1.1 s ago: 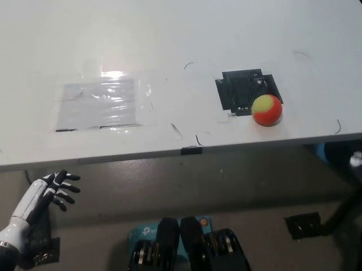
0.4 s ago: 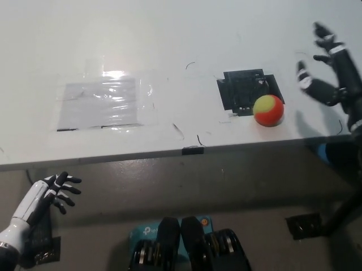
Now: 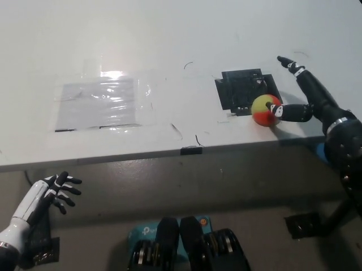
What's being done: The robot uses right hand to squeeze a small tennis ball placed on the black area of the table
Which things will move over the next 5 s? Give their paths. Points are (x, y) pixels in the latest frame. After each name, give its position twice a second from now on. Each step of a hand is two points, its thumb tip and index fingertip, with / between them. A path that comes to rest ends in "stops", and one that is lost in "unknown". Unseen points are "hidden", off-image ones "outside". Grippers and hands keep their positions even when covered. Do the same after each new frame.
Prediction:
red and yellow tennis ball: (267, 110) (265, 107) (261, 107) (264, 110) (271, 110) (299, 88) (328, 63) (331, 58) (303, 72) (266, 103) (257, 106)
left robot hand: (65, 173)/(81, 182) (66, 173)/(81, 180) (68, 161)/(84, 165) (69, 150)/(85, 156) (69, 154)/(85, 161) (68, 164)/(84, 172) (68, 165)/(84, 173) (68, 161)/(85, 168) (70, 163)/(86, 168) (70, 163)/(86, 171) (70, 165)/(85, 172)
right robot hand: (268, 105)/(279, 58) (254, 111)/(265, 69) (245, 110)/(256, 80) (251, 114)/(255, 82) (254, 112)/(259, 95) (288, 81)/(284, 75) (329, 48)/(316, 42) (338, 40)/(320, 33) (298, 56)/(287, 50) (248, 101)/(256, 81) (239, 111)/(243, 82)

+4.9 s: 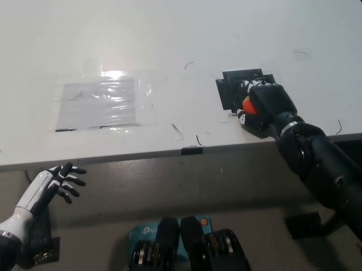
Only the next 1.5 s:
left robot hand: (70, 164)/(85, 172) (70, 165)/(85, 173) (69, 167)/(85, 175) (67, 170)/(84, 180)
right robot hand: (239, 111)/(242, 84) (240, 111)/(247, 75) (241, 110)/(255, 72) (244, 107)/(261, 54)

